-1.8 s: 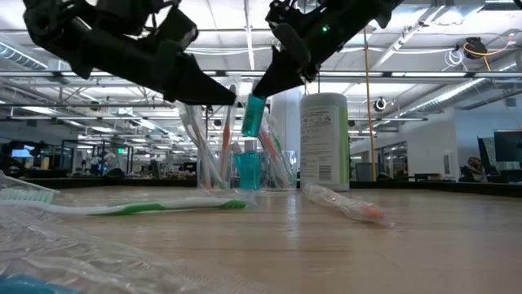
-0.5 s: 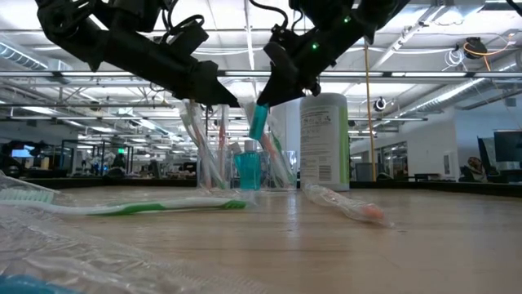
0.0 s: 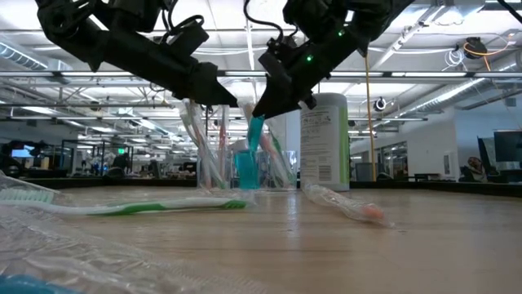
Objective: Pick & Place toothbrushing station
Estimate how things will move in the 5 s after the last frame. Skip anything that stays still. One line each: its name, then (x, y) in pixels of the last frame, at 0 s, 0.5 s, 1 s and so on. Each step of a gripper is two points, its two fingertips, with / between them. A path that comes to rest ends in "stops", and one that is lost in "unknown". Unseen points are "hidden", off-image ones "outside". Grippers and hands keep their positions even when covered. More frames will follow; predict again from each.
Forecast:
small blue mouthwash bottle: (256, 128) (263, 136) (266, 144) (268, 152) (264, 160) (261, 165) stops
wrapped red toothbrush: (223, 142) (223, 142) (228, 141) (233, 140) stops
robot's left gripper: (225, 97)/(237, 100) (225, 99)/(236, 104) (217, 99)/(229, 106) (217, 99)/(229, 106) (217, 99)/(229, 106) (212, 84)/(224, 90) (213, 77)/(223, 80) (227, 53)/(234, 52) (243, 56)/(250, 51) (234, 83)/(245, 83) (237, 89)/(241, 88)
robot's right gripper: (256, 114)/(261, 116) (263, 121)/(268, 123) (266, 128)/(271, 130) (268, 137)/(274, 140) (262, 132)/(272, 136) (265, 108)/(273, 113) (264, 97)/(270, 104) (271, 101)/(275, 107) (281, 104)/(282, 116) (286, 110)/(286, 121) (286, 111)/(287, 121)

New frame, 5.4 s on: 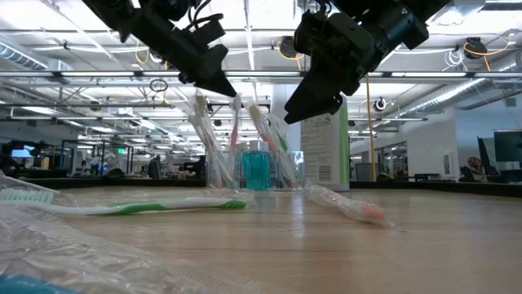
wrapped red toothbrush: (233, 140) (225, 142) (218, 143) stops
robot's left gripper: (235, 95)/(236, 95) (214, 91)/(215, 92) (197, 107)/(198, 108) (206, 92)/(209, 94) (178, 80)/(182, 84) (144, 126)/(144, 127) (167, 145)/(167, 145) (191, 140)/(192, 140) (200, 133)/(200, 133) (176, 118)/(177, 118) (175, 108)/(175, 108)
robot's right gripper: (286, 111)/(287, 121) (286, 111)/(287, 121) (286, 111)/(287, 121) (286, 111)/(286, 121) (285, 110)/(286, 120) (285, 110)/(286, 120) (283, 108)/(284, 118) (283, 108)/(284, 118) (283, 108)/(284, 118) (307, 129)/(310, 139) (331, 169)/(340, 177)

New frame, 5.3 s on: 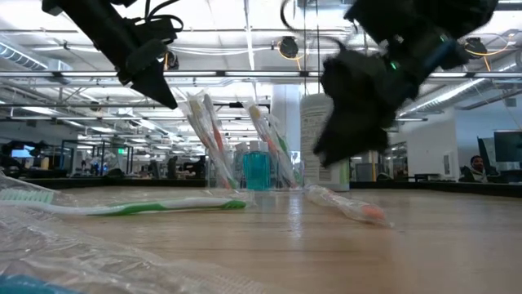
wrapped orange toothbrush: (346, 205) (346, 205) (338, 191) (328, 173) (318, 155) (306, 150) (295, 145) (286, 141) (287, 145) stops
robot's right gripper: (316, 157)/(324, 168) (244, 100)/(252, 108) (302, 182)/(316, 182) (307, 204)/(316, 204) (260, 127)/(262, 128) (250, 57)/(251, 58) (264, 86)/(266, 86) (292, 114)/(294, 114) (286, 114)/(293, 113) (287, 74)/(296, 74) (290, 48)/(298, 50)

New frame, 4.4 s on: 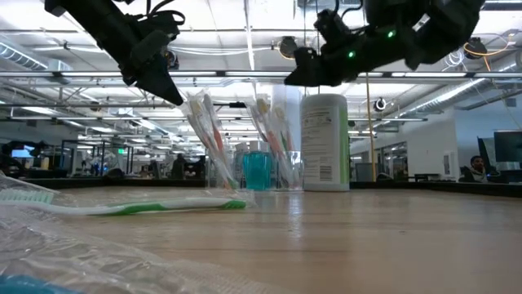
wrapped purple toothbrush: hidden hidden hidden hidden hidden hidden hidden (178, 79) (196, 81) (207, 73) (212, 72)
wrapped green and white toothbrush: (121, 204) (121, 204) (121, 204) (121, 204) (121, 204) (123, 204) (139, 203) (156, 203) (162, 203) stops
robot's left gripper: (182, 104)/(182, 103) (179, 104)/(178, 103) (153, 106)/(145, 99) outside outside outside outside (142, 94)/(138, 97) (201, 86)/(200, 88) (222, 65)/(221, 67) (225, 68)/(224, 70)
robot's right gripper: (286, 82)/(295, 82) (290, 49)/(298, 51) (290, 47)/(298, 51) (290, 47)/(298, 51) (289, 47)/(298, 51) (289, 47)/(298, 51) (289, 46)/(298, 51) (272, 49)/(277, 60) (252, 45)/(253, 54) (248, 42)/(249, 44) (235, 55)/(238, 55)

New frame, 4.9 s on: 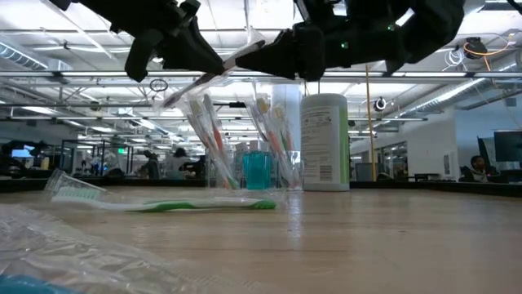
robot's left gripper: (225, 68)/(224, 70) (228, 62)/(228, 63) (229, 60)/(228, 63) (210, 35)/(217, 41) (172, 16)/(176, 15) (203, 7)/(201, 4) outside outside outside outside outside
robot's right gripper: (236, 62)/(239, 60) (236, 52)/(237, 52) (236, 51)/(237, 51) (245, 67)/(246, 66) (284, 2)/(285, 3) outside outside outside outside outside outside

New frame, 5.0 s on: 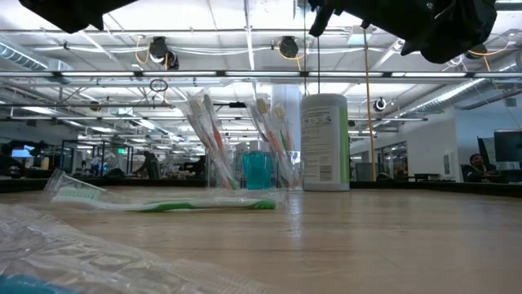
wrapped purple toothbrush: hidden hidden hidden hidden hidden hidden hidden (243, 1) (236, 7) (230, 36) (224, 81)
robot's left gripper: outside outside outside outside outside outside outside outside outside outside (208, 58)/(208, 58)

